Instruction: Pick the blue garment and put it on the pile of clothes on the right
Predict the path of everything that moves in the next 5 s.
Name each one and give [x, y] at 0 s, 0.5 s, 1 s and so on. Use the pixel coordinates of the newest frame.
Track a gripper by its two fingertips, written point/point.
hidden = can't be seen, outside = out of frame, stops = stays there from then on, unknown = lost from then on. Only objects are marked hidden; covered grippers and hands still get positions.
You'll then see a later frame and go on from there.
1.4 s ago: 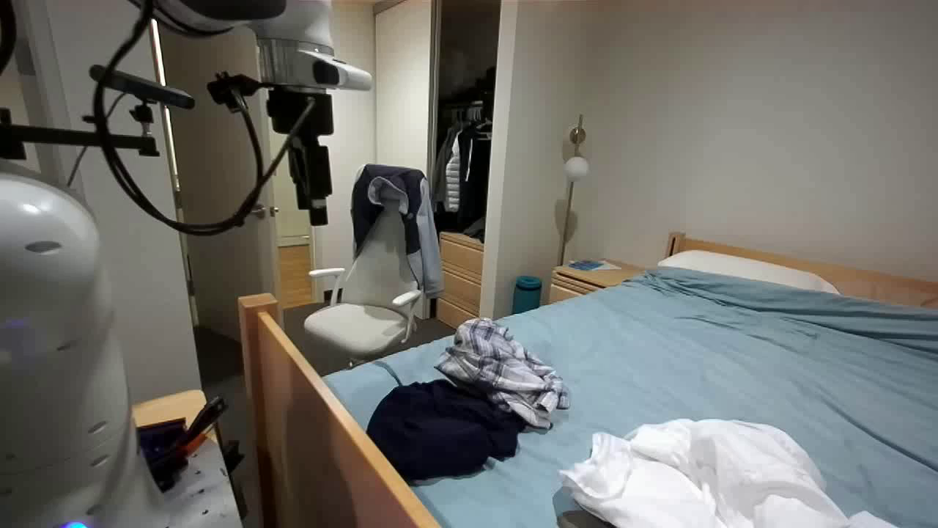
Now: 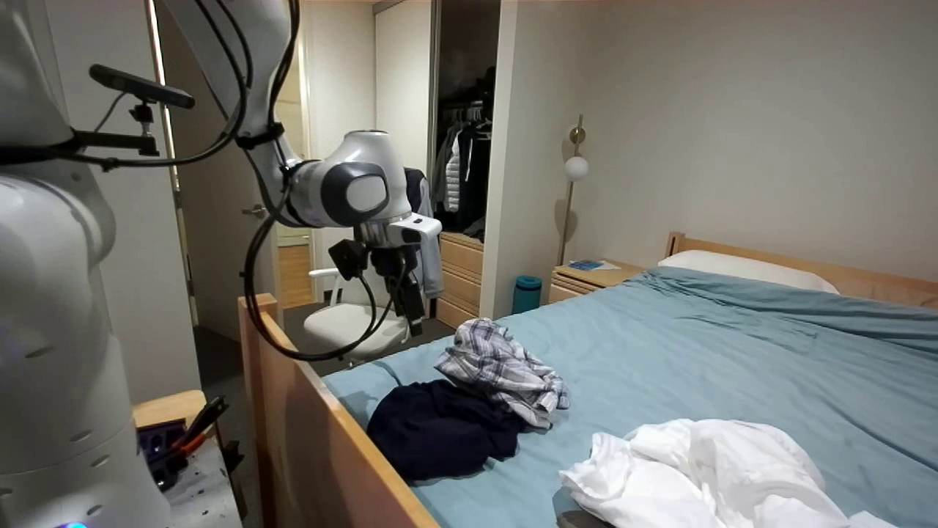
navy blue garment: [443, 430] [443, 430] [443, 430] [443, 430] [443, 430] [443, 430] [442, 426] [457, 402] [517, 373] [608, 348] [692, 351]
gripper: [416, 333]/[402, 315] [434, 334]/[423, 320] [471, 357]/[458, 352] [470, 393]/[448, 377] [500, 429]/[468, 409] [471, 452]/[445, 427] [458, 442]/[448, 428] [468, 388]/[466, 385] [539, 333]/[538, 329] [632, 263]/[631, 260] [717, 308]/[718, 304]

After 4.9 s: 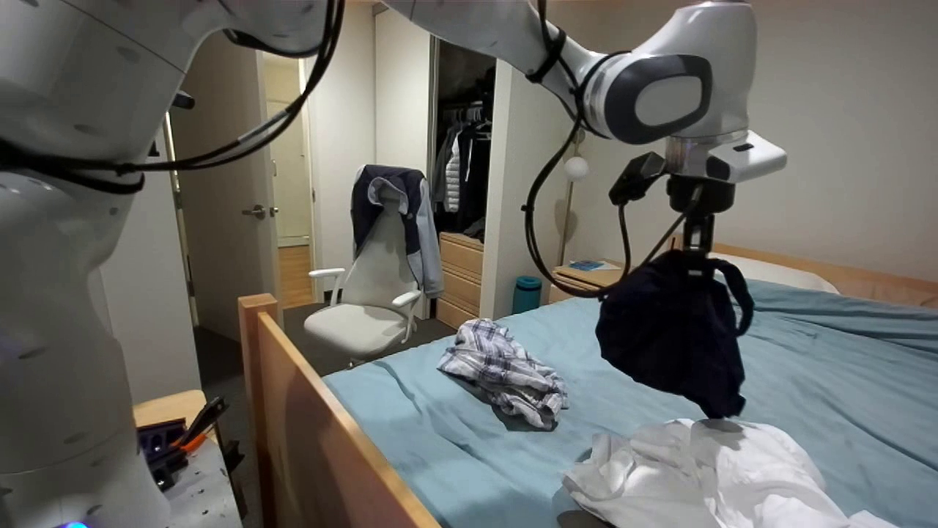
navy blue garment: [674, 330] [696, 363] [738, 381] [848, 454] [915, 495] [855, 474] [809, 497] stops
gripper: [696, 287]/[697, 284] [722, 314]/[723, 310] [719, 327]/[721, 324] outside outside [937, 403]/outside [904, 430]/[928, 392] [928, 409]/[926, 343] [922, 406]/[906, 338] [813, 397]/[766, 319] [728, 394]/[674, 300]

